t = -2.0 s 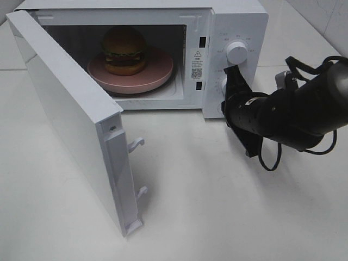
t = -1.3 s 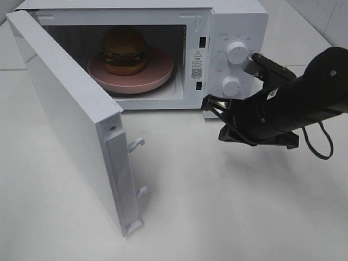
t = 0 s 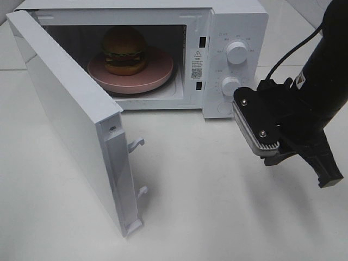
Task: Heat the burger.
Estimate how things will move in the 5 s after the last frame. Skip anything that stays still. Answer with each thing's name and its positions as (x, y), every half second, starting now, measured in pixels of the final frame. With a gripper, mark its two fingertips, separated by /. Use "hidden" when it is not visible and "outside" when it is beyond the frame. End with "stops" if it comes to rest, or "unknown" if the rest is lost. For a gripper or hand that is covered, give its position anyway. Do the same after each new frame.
pink plate: (130, 70) (130, 70) (130, 70) (130, 70) (130, 70) (130, 70) (131, 70) (133, 70) (134, 71) (135, 75) (134, 77)
right gripper: (260, 111)/(266, 162) (225, 87)/(236, 144) (195, 71)/(207, 125) (167, 59)/(178, 107) (154, 61)/(162, 106) (145, 63)/(150, 107) (140, 67)/(143, 99) (141, 81)/(142, 90) (142, 83)/(144, 91) (149, 87)/(151, 94) (155, 87)/(156, 94)

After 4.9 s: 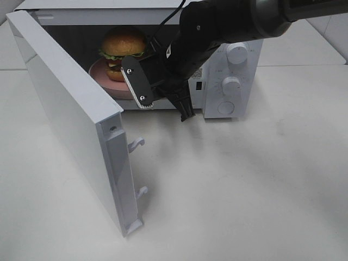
pink plate: (134, 76) (136, 82) (148, 95) (170, 104) (197, 115) (231, 132) (284, 122) (333, 113) hidden hidden hidden
burger: (126, 56) (124, 66) (136, 76) (161, 81) (185, 89) (216, 101) (276, 91) (333, 87) hidden hidden hidden
right gripper: (153, 86)/(154, 93) (162, 91)/(163, 98) (180, 102)/(181, 109) (207, 115)/(207, 123) (231, 143)/(231, 151) (257, 167)/(263, 179) (313, 148)/(314, 159) (346, 137)/(347, 148) outside outside outside

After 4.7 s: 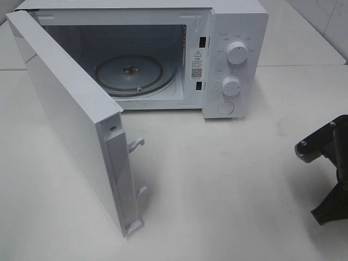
right gripper: outside outside (341, 209)/(338, 223) (336, 191)/(323, 207) (339, 184)/(320, 195) (346, 188)/(326, 193) outside outside outside outside outside

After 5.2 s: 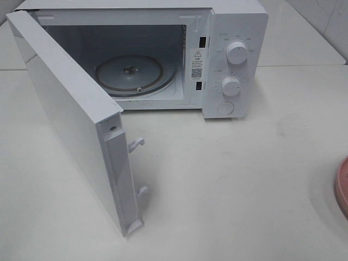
white microwave door: (78, 116) (78, 116) (78, 116) (78, 116) (78, 116) (78, 116) (78, 116) (82, 113) (103, 97) (116, 84) (117, 76)
left gripper: outside outside outside outside outside outside outside (38, 84)/(45, 120) (78, 76)/(91, 107) (111, 68)/(129, 94) (134, 60)/(155, 81)

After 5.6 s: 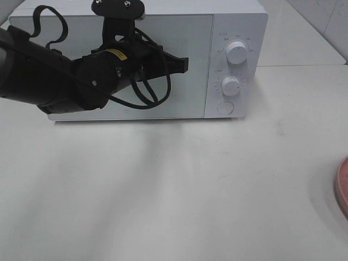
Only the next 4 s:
left gripper: (161, 50)/(186, 65) (164, 80)/(192, 95) (151, 147)/(176, 150) (70, 144)/(115, 156) outside outside outside outside outside

